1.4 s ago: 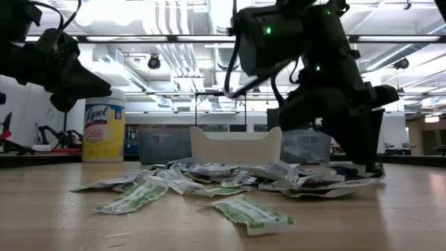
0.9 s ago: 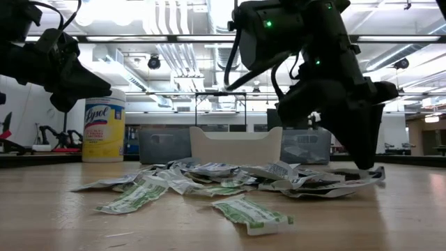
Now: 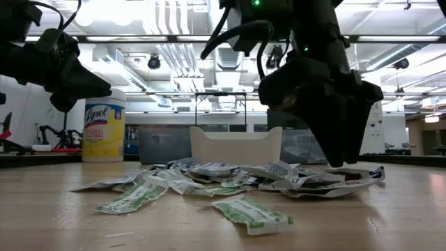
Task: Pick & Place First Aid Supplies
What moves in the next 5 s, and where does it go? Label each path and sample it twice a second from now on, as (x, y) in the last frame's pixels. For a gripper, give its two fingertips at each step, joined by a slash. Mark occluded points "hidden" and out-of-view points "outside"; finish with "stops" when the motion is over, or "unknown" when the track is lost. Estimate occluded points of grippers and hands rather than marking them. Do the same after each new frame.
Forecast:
white wipe packet: (349, 174) (351, 170) (353, 167) (355, 164) (332, 124) (302, 100) (293, 112) (293, 132) (294, 147) (295, 151) (295, 151)
robot's right gripper: (339, 167)/(352, 164) (342, 177)/(350, 174) (347, 176)/(347, 176) (354, 158)/(354, 158) (350, 121)/(350, 121) (302, 99)/(302, 99) (294, 108)/(294, 108) (292, 135)/(292, 135) (288, 141)/(288, 141) (287, 129)/(294, 128) (302, 102)/(308, 102)

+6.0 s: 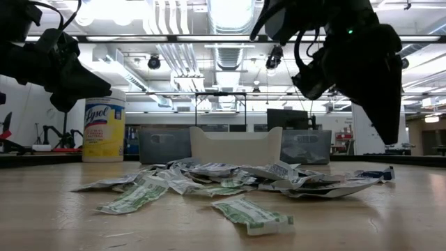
dark blue packet: (375, 174) (374, 174) (373, 174) (371, 173) (369, 164) (359, 121) (321, 75) (295, 73) (289, 118) (295, 142) (297, 145)
robot's right gripper: (393, 144)/(394, 144) (379, 162)/(380, 161) (379, 188)/(382, 187) (377, 184)/(379, 183) (382, 173)/(382, 173) (372, 124)/(372, 124) (330, 79)/(330, 79) (301, 75)/(301, 75) (289, 117)/(289, 117) (293, 135)/(293, 135) (292, 136)/(299, 135)

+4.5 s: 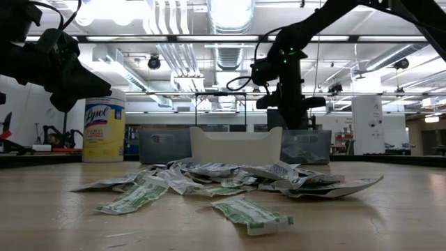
dark blue packet: (295, 142) (297, 145) (298, 149) stops
robot's right gripper: (293, 135)/(293, 135) (292, 136)/(299, 135) (295, 110)/(308, 111) (296, 94)/(308, 96) (281, 91)/(291, 97) (275, 113)/(285, 121) (281, 137)/(291, 144) (273, 150)/(283, 155) (267, 151)/(277, 155) (269, 158)/(279, 162) (276, 168)/(285, 172)

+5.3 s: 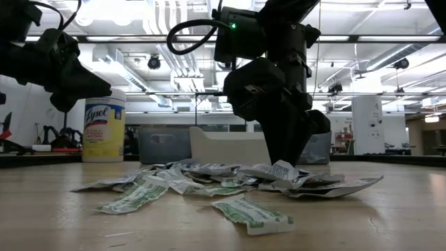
white printed packet: (280, 172) (281, 171) (270, 160) (306, 135) (317, 111) (301, 104) (300, 121) (298, 138) (294, 147) stops
robot's right gripper: (278, 169)/(285, 172) (283, 171)/(284, 171) (277, 155)/(278, 155) (318, 126)/(318, 126) (326, 105)/(326, 105) (308, 95)/(308, 95) (297, 121)/(297, 121) (299, 134)/(299, 134) (293, 129)/(302, 128) (297, 109)/(306, 109) (299, 100)/(306, 101)

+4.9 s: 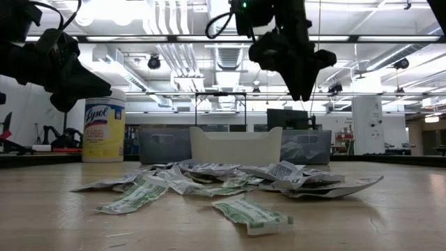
robot's right gripper: (298, 101)/(305, 101) (314, 108)/(319, 109) (316, 125)/(320, 125) (307, 137)/(313, 138) (291, 137)/(297, 141) (284, 144)/(290, 151) (282, 156)/(289, 161) (287, 175)/(295, 179) (282, 170)/(289, 174) (280, 168)/(291, 172) (281, 177)/(290, 179)

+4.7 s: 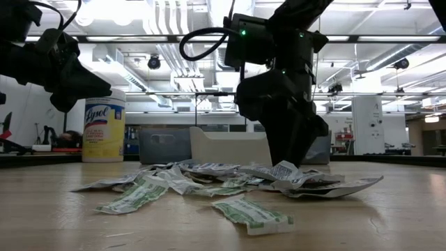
white printed packet: (293, 175) (293, 175) (293, 175) (301, 173) (298, 142) (298, 129) (299, 116) (298, 112) (295, 131) (297, 142) (300, 147)
robot's right gripper: (279, 175)/(290, 178) (283, 177)/(290, 179) (287, 176)/(288, 176) (295, 169)/(295, 169) (298, 133)/(298, 133) (310, 114)/(310, 114) (313, 101)/(313, 101) (302, 99)/(302, 99) (298, 126)/(298, 126) (295, 130)/(296, 130) (292, 122)/(301, 123)

